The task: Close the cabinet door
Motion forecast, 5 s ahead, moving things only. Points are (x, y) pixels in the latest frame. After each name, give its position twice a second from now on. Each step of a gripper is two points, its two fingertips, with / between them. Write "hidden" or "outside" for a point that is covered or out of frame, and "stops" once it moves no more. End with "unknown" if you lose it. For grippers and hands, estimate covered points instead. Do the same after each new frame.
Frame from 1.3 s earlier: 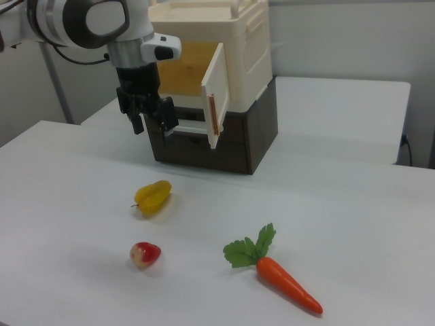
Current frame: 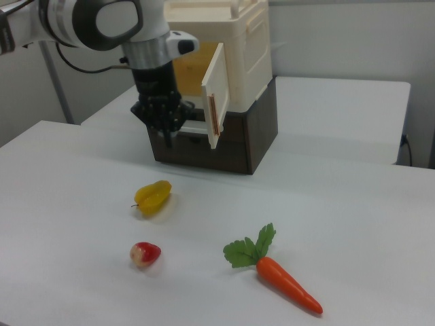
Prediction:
cream cabinet door with orange handle: (217, 93) (217, 93) (212, 93) (198, 91) (189, 85) (182, 76) (181, 72) (183, 71) stops
gripper: (173, 146)/(172, 146) (215, 145)/(214, 145) (246, 116)/(245, 116) (226, 105)/(226, 105) (186, 102)/(186, 102) (162, 83)/(161, 83) (154, 78)/(154, 78) (159, 71)/(158, 71) stops

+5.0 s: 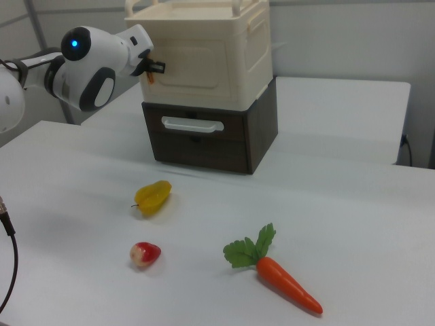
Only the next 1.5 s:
gripper: (160, 69)/(159, 69) (151, 68)/(151, 68) (143, 98)/(141, 98) (137, 131)/(124, 127)

